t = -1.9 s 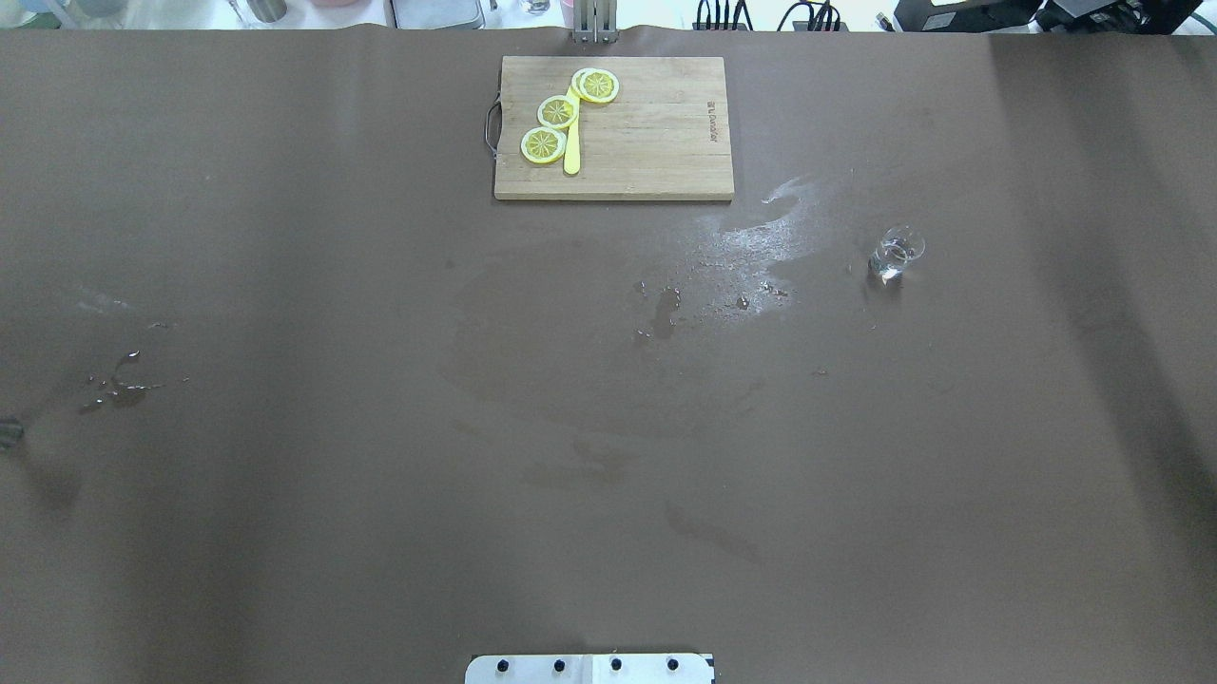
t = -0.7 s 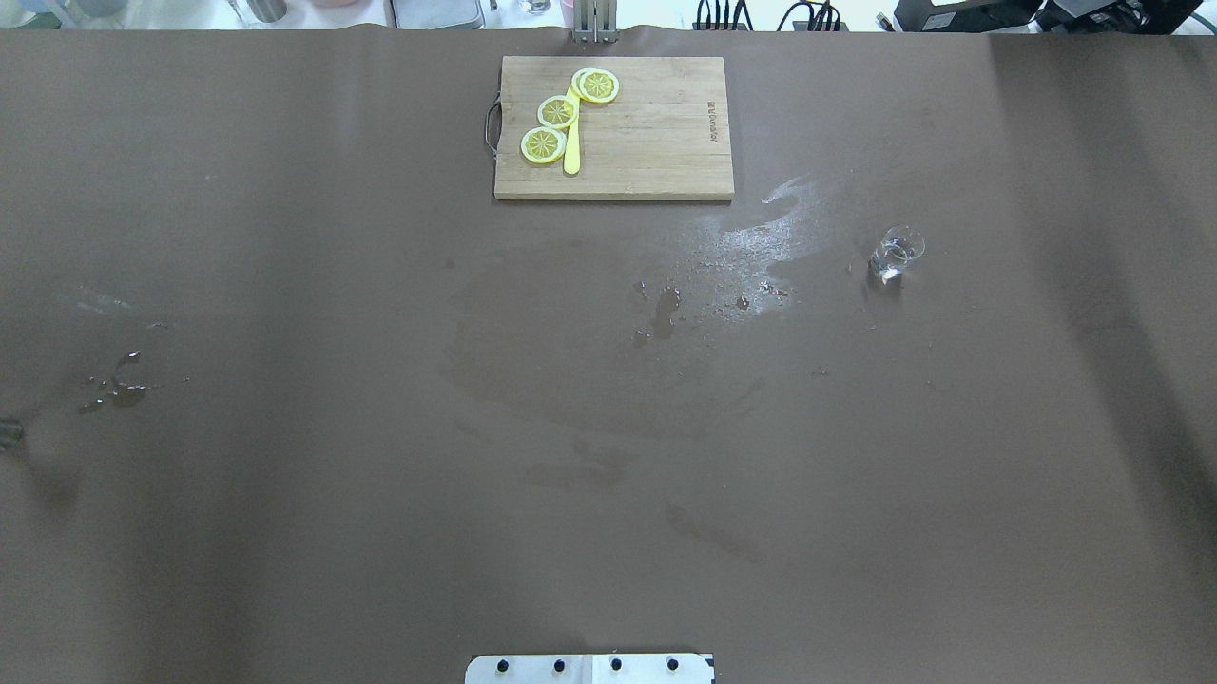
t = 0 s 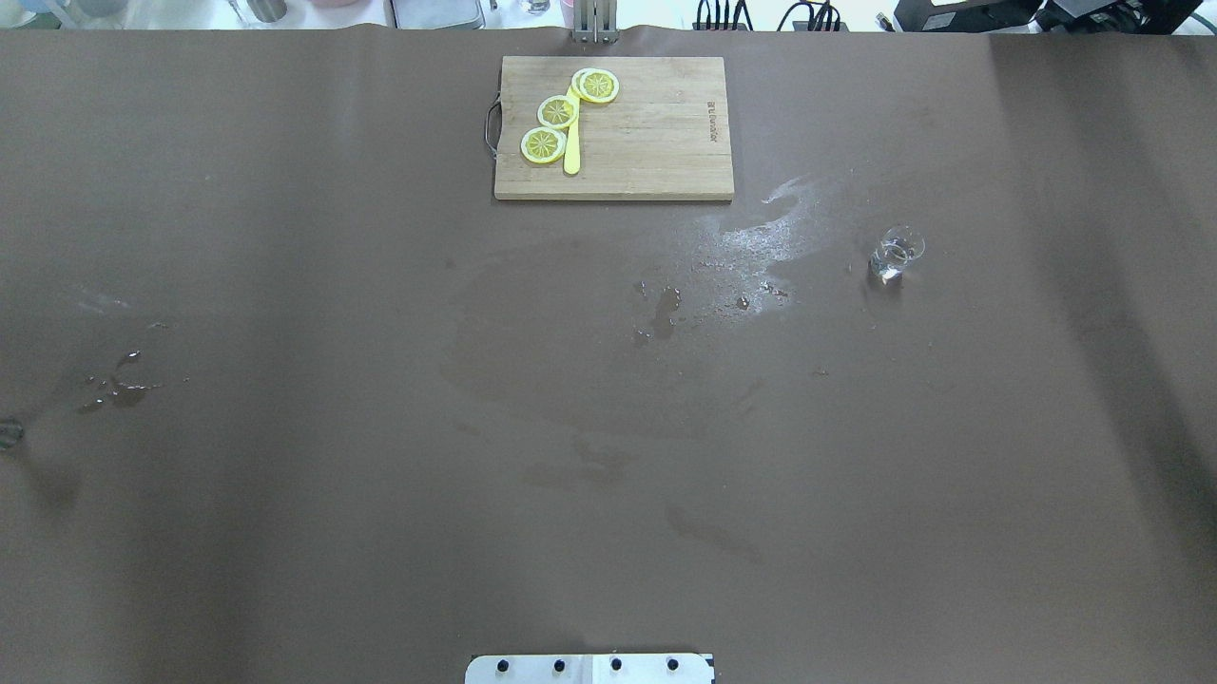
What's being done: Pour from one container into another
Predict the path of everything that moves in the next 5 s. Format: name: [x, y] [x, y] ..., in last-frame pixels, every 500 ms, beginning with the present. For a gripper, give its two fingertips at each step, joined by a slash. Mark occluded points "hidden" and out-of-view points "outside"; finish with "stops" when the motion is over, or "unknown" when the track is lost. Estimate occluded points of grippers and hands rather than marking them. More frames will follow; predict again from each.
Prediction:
robot's right gripper: outside outside outside outside outside outside outside [1122, 226]/[1176, 198] [1078, 238]/[1114, 198] [1061, 252]/[1089, 209] [1062, 252]/[1085, 209]

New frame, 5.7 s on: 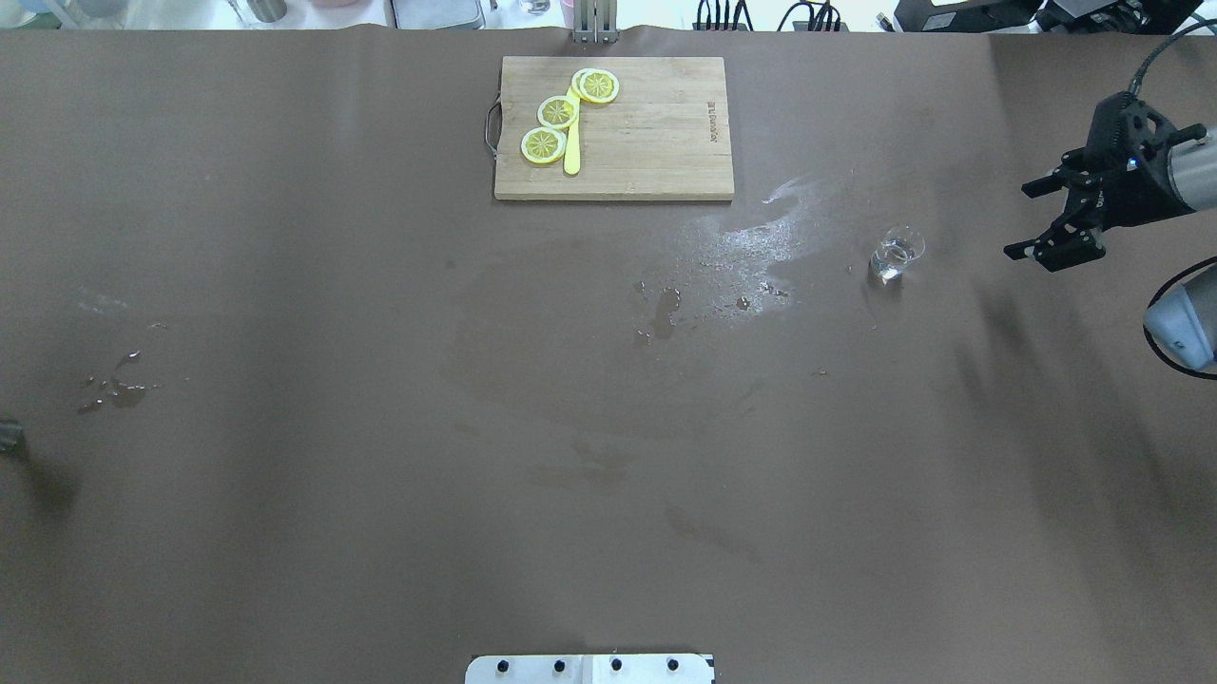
robot's right gripper: [1008, 252]/[1025, 196] [966, 247]/[977, 187] [940, 269]/[946, 209] [924, 273]/[930, 214] [907, 280]/[914, 223] [895, 288]/[902, 231] [895, 283]/[903, 228] [891, 282]/[899, 232] [885, 280]/[892, 233] stops

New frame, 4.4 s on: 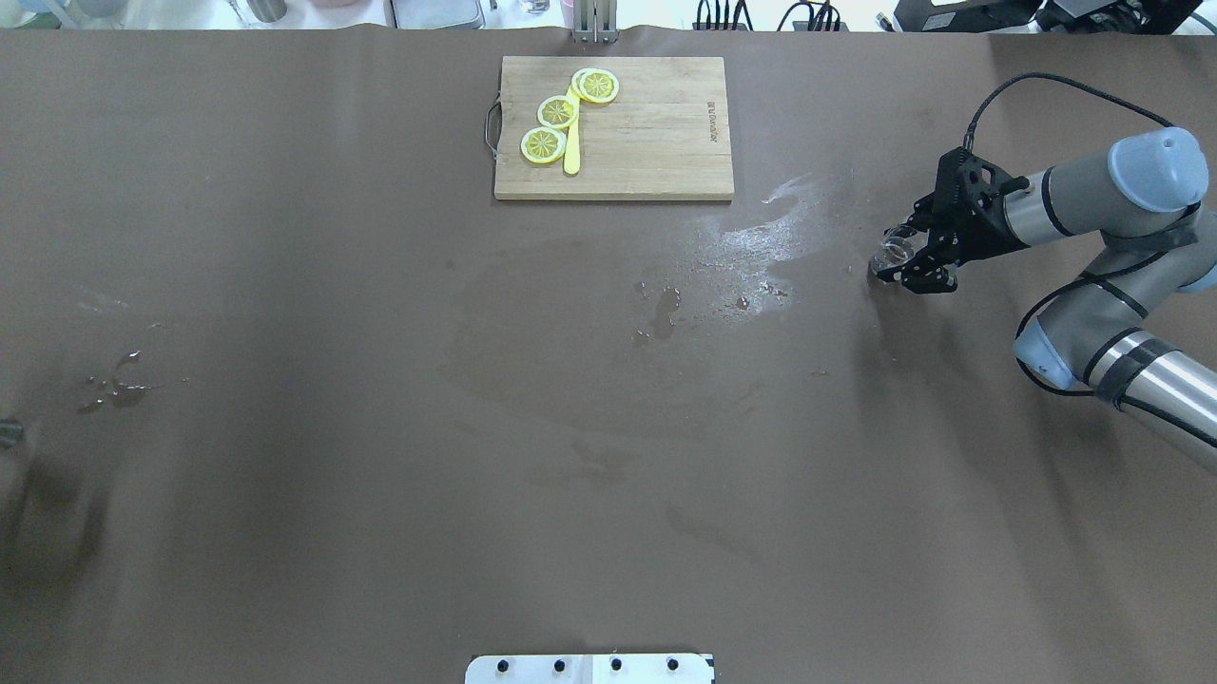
small clear glass measuring cup: [894, 255] [894, 255] [894, 255] [902, 245] [919, 227] [931, 207] [934, 184] [936, 177] [936, 175] [941, 171] [948, 157]
steel jigger: [4, 433] [4, 433] [4, 433] [4, 433] [4, 433] [4, 433] [4, 433] [4, 433] [9, 432] [30, 418] [118, 392]
robot's left gripper: outside outside outside/[6, 436] outside/[17, 438] outside/[25, 440] outside/[17, 436] outside outside outside [25, 404]/[42, 405] [124, 383]/[141, 384]
robot's right gripper: [881, 277]/[888, 239] [882, 277]/[889, 239] [884, 275]/[891, 238] [885, 270]/[891, 240] [902, 253]/[908, 223] [918, 226]/[924, 195] [918, 201]/[924, 168] [919, 201]/[925, 168] [919, 200]/[924, 168] [924, 194]/[930, 162] [934, 182]/[939, 148]

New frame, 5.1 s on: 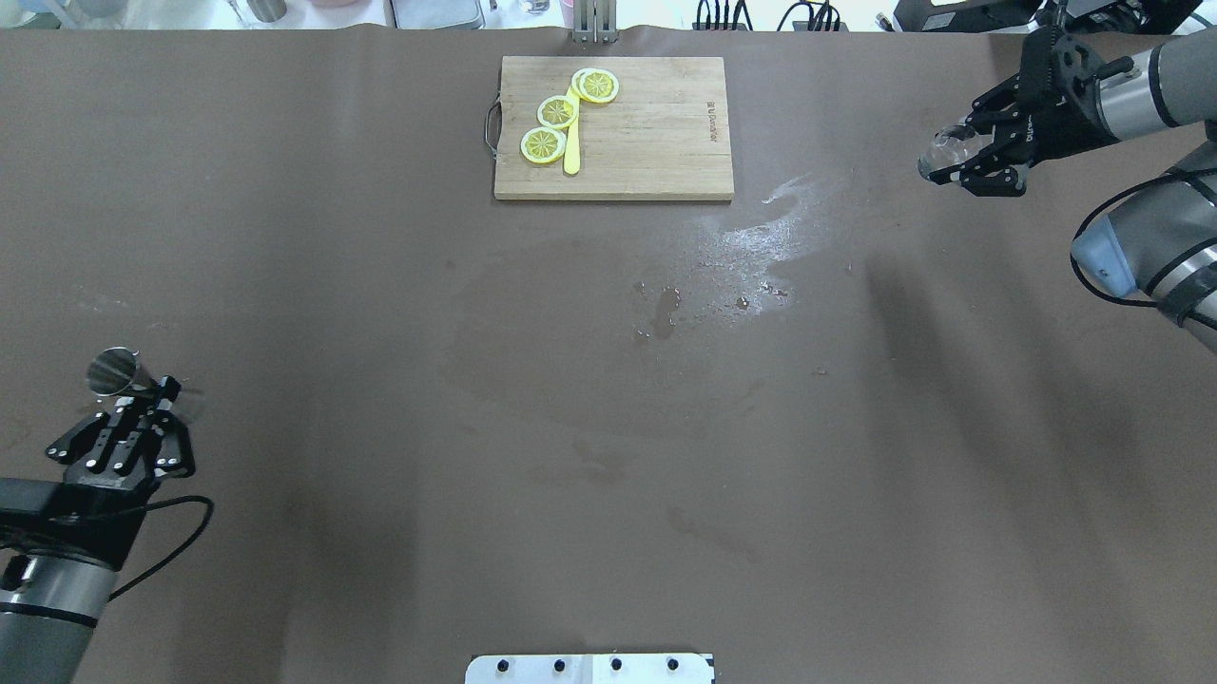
small clear glass measuring cup: [949, 154] [926, 137] [894, 136] [861, 137] [825, 144] [784, 128] [736, 89] [695, 58] [662, 40] [643, 29] [643, 29]
steel jigger: [141, 388] [272, 267] [399, 180] [525, 98] [556, 93] stops
robot's left gripper: [157, 374]/[175, 375] [277, 265]/[296, 266] [420, 146]/[439, 148] [526, 113]/[544, 116] [554, 113]/[571, 116] stops
robot's right gripper: [932, 178]/[937, 144] [911, 161]/[915, 125] [889, 155]/[895, 116] [846, 168]/[849, 126] [821, 184]/[817, 141] [782, 167]/[776, 124] [738, 130]/[734, 88] [705, 105]/[703, 63] [668, 85]/[667, 44] [653, 80]/[653, 39] [653, 78]/[653, 37]

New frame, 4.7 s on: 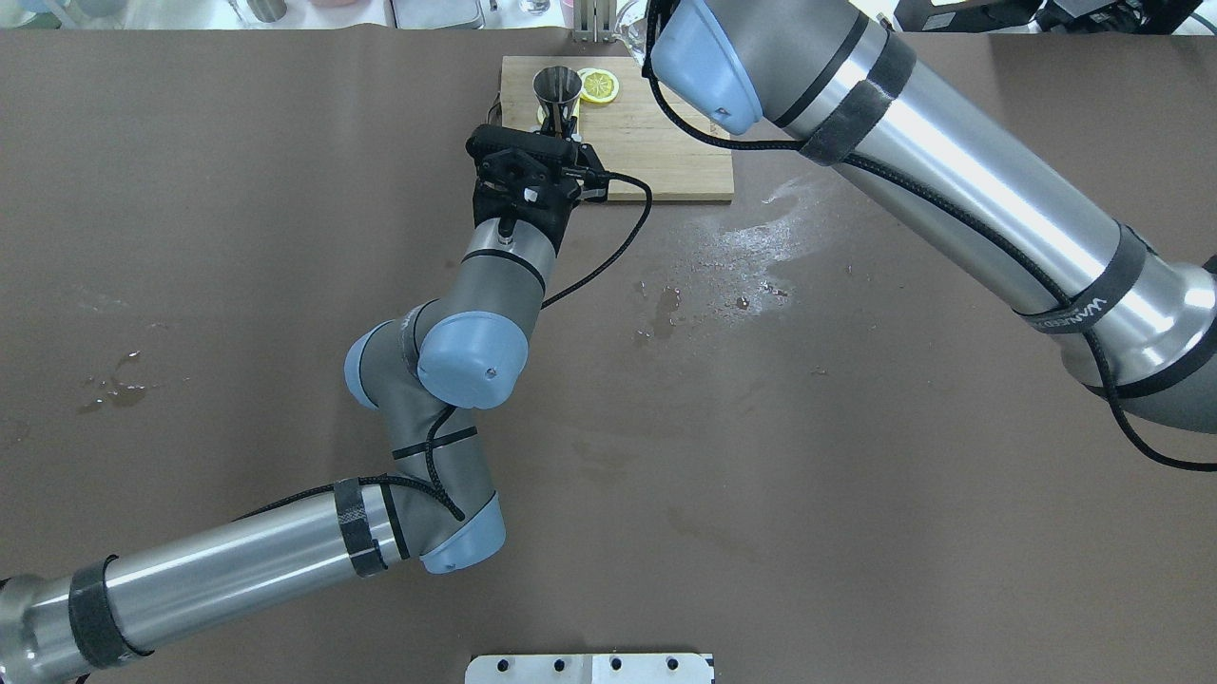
small clear glass measuring cup: [641, 29] [644, 29] [640, 41] [659, 56] [697, 77] [703, 86] [701, 59] [696, 38] hidden hidden hidden
steel jigger: [557, 97] [559, 95] [599, 86] [621, 87] [625, 87] [637, 103] [642, 110] stops
robot's left gripper: [555, 119]/[572, 122] [556, 118]/[573, 121] [594, 105]/[612, 108] [618, 111]/[635, 115] [619, 112]/[637, 116] [633, 128]/[650, 132] [639, 135]/[656, 139] stops
robot's right gripper: [652, 79]/[652, 38] [655, 78]/[655, 37] [653, 92]/[652, 50] [672, 106]/[670, 63] [709, 123]/[707, 79] [713, 133]/[711, 91] [718, 106]/[716, 65] [705, 86]/[704, 47] [716, 88]/[714, 48] [717, 102]/[715, 63] [709, 102]/[709, 65]

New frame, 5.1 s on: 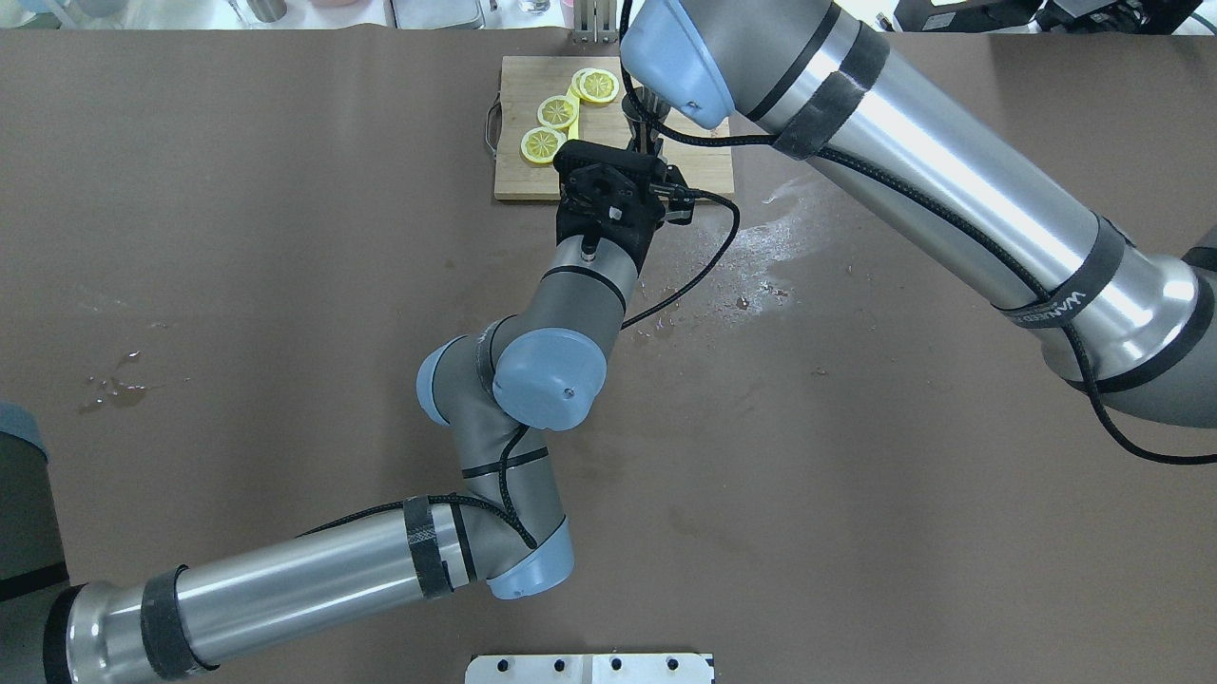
small clear glass measuring cup: hidden hidden hidden hidden hidden hidden hidden hidden hidden [799, 36] [845, 90]
steel jigger: [646, 116] [646, 116] [646, 116] hidden hidden hidden hidden [646, 116] [618, 106] [524, 73] [390, 29]
robot's left gripper: [641, 141]/[658, 144] [641, 141]/[658, 144] [641, 142]/[658, 146] [640, 143]/[657, 147] [640, 143]/[657, 147] [640, 143]/[657, 147] [640, 142]/[657, 146] [640, 143]/[657, 146] [628, 135]/[645, 138] [541, 96]/[558, 100] [389, 48]/[406, 51]
robot's right gripper: [709, 101]/[708, 64] [716, 96]/[715, 58] [711, 102]/[710, 65] [706, 121]/[704, 83] [698, 119]/[697, 83] [701, 120]/[697, 85] [703, 118]/[698, 83] [704, 99]/[698, 65] [730, 71]/[723, 35] [784, 64]/[775, 25] [846, 129]/[837, 88]

